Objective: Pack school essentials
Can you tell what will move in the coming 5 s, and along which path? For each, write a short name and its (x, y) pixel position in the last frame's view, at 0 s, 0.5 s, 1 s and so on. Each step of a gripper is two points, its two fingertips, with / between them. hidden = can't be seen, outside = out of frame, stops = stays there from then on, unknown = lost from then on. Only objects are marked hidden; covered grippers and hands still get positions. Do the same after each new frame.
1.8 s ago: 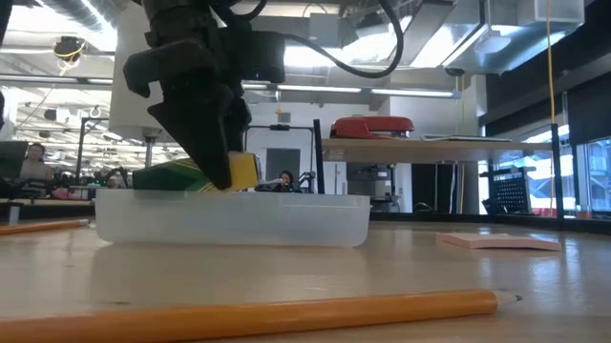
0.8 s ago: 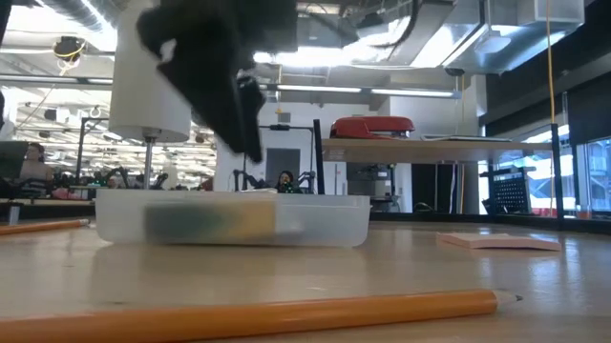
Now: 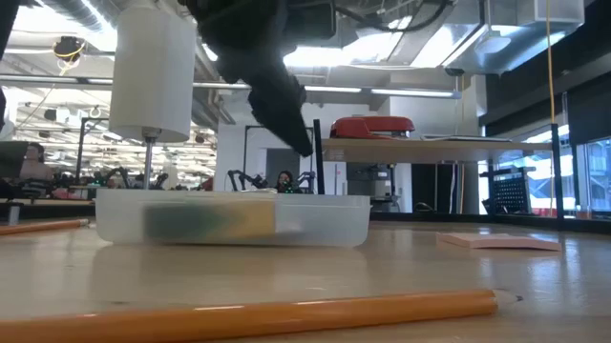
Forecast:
green and yellow crayon box: (210, 217) (207, 217) (195, 217) (192, 217) (192, 217) (192, 217) (172, 217) (163, 217) stops
translucent plastic pencil case: (232, 218) (231, 218) (225, 218) (222, 218) (222, 218) (222, 218) (219, 218) (215, 218) stops
robot's left gripper: (309, 151)/(295, 115) (297, 182)/(278, 148) (270, 191)/(247, 159) (277, 174)/(254, 138) (279, 181)/(261, 146) (278, 183)/(257, 149) (258, 195)/(233, 168) (287, 140)/(274, 102) (250, 77)/(248, 41) (224, 23)/outside (220, 13)/outside

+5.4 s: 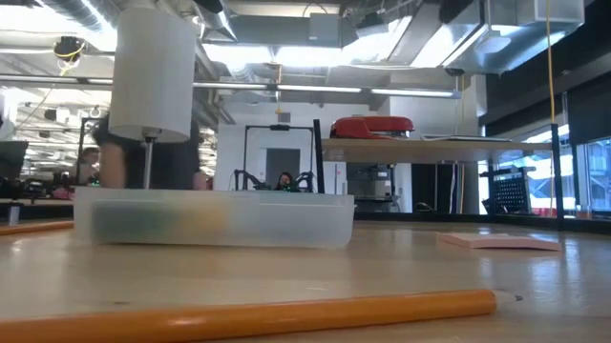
robot's right gripper: outside/(445, 22) (489, 9)/(450, 48) (486, 8)/(450, 48) (487, 14)/(456, 53) (499, 14)/(455, 61) (518, 80)/(470, 116) (508, 106)/(467, 135) (509, 116)/(465, 139) (522, 176)/(472, 184) (518, 220)/(473, 214) (506, 220)/(463, 220)

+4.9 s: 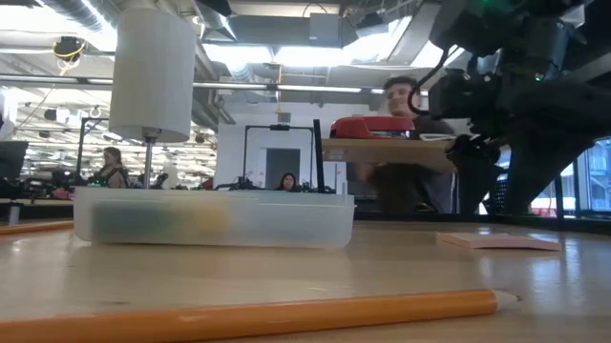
pink sticky note pad: (497, 241) (494, 235) (491, 230) (488, 224) (478, 214) (471, 198) (399, 116) (332, 137) (303, 146) (301, 146) (287, 139)
robot's right gripper: (507, 216)/(464, 217) (517, 246)/(470, 241) (514, 258)/(468, 247) (502, 256)/(467, 247) (487, 242)/(460, 240) (475, 221)/(455, 222) (392, 121)/(383, 146) (293, 143)/(297, 160) (293, 165)/(298, 178) (292, 164)/(298, 178) (275, 152)/(282, 168)

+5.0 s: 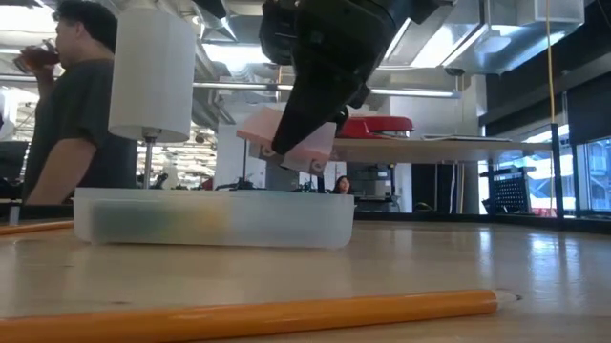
pink sticky note pad: (287, 139) (295, 147) (293, 165) (281, 212) (277, 232) stops
robot's left gripper: (222, 15)/outside (222, 15)/outside (222, 15)/outside (222, 15)/outside (222, 15)/outside (222, 15)/outside (221, 13)/outside outside outside outside outside
robot's right gripper: (275, 152)/(282, 168) (284, 164)/(292, 178) (283, 174)/(293, 184) (269, 159)/(283, 174) (273, 74)/(274, 129) outside/(340, 81) outside/(340, 67) outside/(333, 132) (430, 137)/(326, 191) (425, 288)/(303, 249) (410, 331)/(304, 264)

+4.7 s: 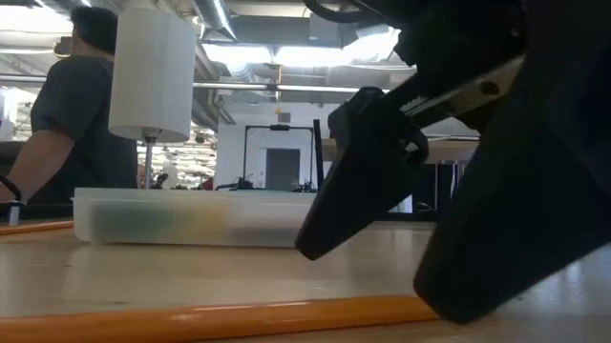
orange pencil: (256, 318) (256, 318) (256, 318) (246, 315) (238, 311) (239, 307) (250, 315) (294, 341) stops
robot's right gripper: (430, 307)/(305, 256) outside/(307, 274) (370, 338)/(314, 286) (349, 320)/(324, 296) (344, 315)/(328, 300) (333, 304)/(331, 302) (314, 270)/(314, 270) (341, 287)/(340, 287) (476, 178)/(471, 180) (541, 55)/(477, 109) (492, 41)/(350, 137)

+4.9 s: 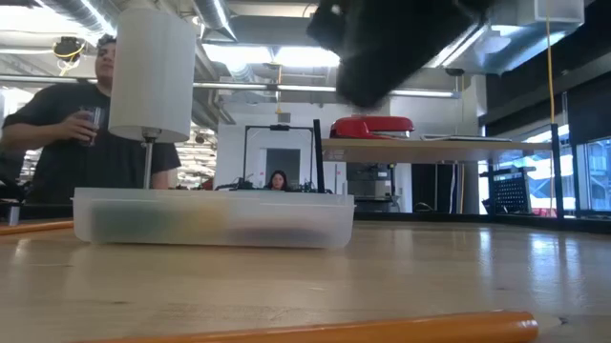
orange pencil: (294, 341) (294, 341) (294, 341) (294, 341) (294, 341) (291, 341) (286, 340) (260, 330) (238, 308) (233, 296) (234, 296)
robot's right gripper: outside/(362, 105) (351, 179)/(289, 186) (282, 321)/(242, 271) outside/(245, 315) outside outside outside outside (242, 278)/(242, 277) (244, 262)/(244, 262) (351, 135)/(350, 136)

